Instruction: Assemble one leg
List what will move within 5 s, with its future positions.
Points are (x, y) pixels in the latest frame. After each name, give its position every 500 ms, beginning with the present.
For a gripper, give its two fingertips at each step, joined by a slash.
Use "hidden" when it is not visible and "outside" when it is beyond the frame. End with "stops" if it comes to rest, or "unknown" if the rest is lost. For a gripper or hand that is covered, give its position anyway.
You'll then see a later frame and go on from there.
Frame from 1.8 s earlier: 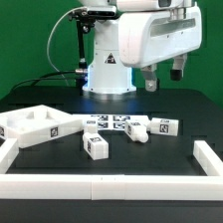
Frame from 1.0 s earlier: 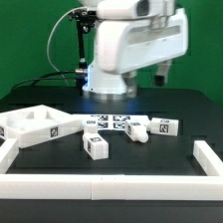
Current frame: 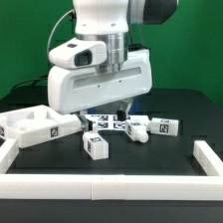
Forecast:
white table leg with tags: (95, 146) (95, 146) (94, 146) (90, 147) (78, 151) (65, 155) (63, 155) stops
gripper: (90, 129)/(119, 120) (85, 133)/(114, 125) (77, 155)/(107, 147) (85, 152)/(98, 149) (58, 162)/(72, 158) (54, 162)/(75, 156) (83, 130)/(115, 124) (100, 129)/(133, 124) (125, 117)/(155, 114) (123, 125)/(151, 123) (119, 135)/(147, 132)

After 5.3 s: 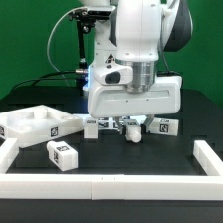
white table leg with tags: (133, 131) (122, 127) (119, 126) stops
gripper: (125, 134)/(141, 133) (117, 129)/(129, 128) (114, 129)/(126, 128) (108, 124)/(134, 122) (96, 102)/(124, 99) (68, 99)/(95, 94) (40, 106)/(68, 100) outside/(15, 117) outside/(18, 122) outside/(14, 129) (4, 132)/(7, 132)

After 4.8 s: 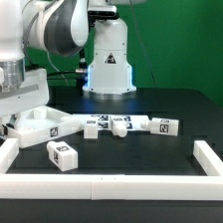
white square tabletop: (36, 125) (35, 115) (72, 99) (88, 109) (104, 119) (117, 127) (139, 148) (150, 157) (159, 159) (163, 160) (163, 160)
gripper: (4, 133)/(8, 132) (4, 122)/(7, 121) (34, 101)/(37, 101) (47, 107)/(50, 107) (67, 119)/(70, 119) (68, 121)/(71, 121) (96, 145)/(99, 145) (101, 150)/(104, 151) (115, 160)/(118, 160) (111, 158)/(122, 159) (112, 120)/(150, 123)

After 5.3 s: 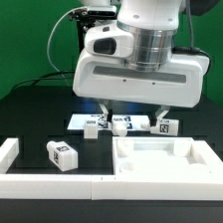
white table leg with tags: (91, 128) (91, 128) (91, 128) (91, 128) (91, 128) (91, 128) (91, 128) (91, 128) (89, 128) (92, 123) (97, 116)
gripper: (112, 120)/(150, 124) (98, 114)/(134, 117) (83, 109)/(116, 109) (82, 110)/(115, 110) (79, 113)/(111, 113) (77, 118)/(106, 119) (73, 120)/(102, 121) (73, 122)/(102, 123) (76, 126)/(100, 127) (82, 122)/(95, 123) (90, 110)/(103, 110)

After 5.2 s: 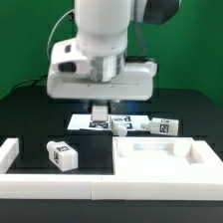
white table leg with tags: (100, 113) (118, 104) (135, 96) (153, 87) (179, 94) (198, 113) (200, 122) (201, 136) (202, 142) (203, 144) (203, 146)
gripper: (92, 110)/(106, 111) (125, 88)/(139, 88) (143, 74)/(160, 74) (146, 74)/(163, 74) (179, 82)/(198, 81) (189, 99)/(208, 98) (189, 104)/(208, 104) (191, 124)/(208, 124) (191, 131)/(209, 131) (191, 134)/(212, 133) (188, 133)/outside

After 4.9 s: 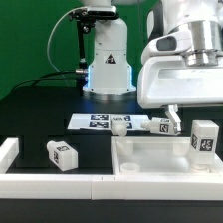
gripper: (186, 133)/outside (188, 131)/outside (187, 132)/outside (197, 132)/(216, 134) (204, 131)/(216, 135) (193, 130)/(221, 137) (184, 130)/outside (190, 137)/outside (197, 137)/(216, 139) (199, 137)/(209, 142) (197, 136)/(212, 143)

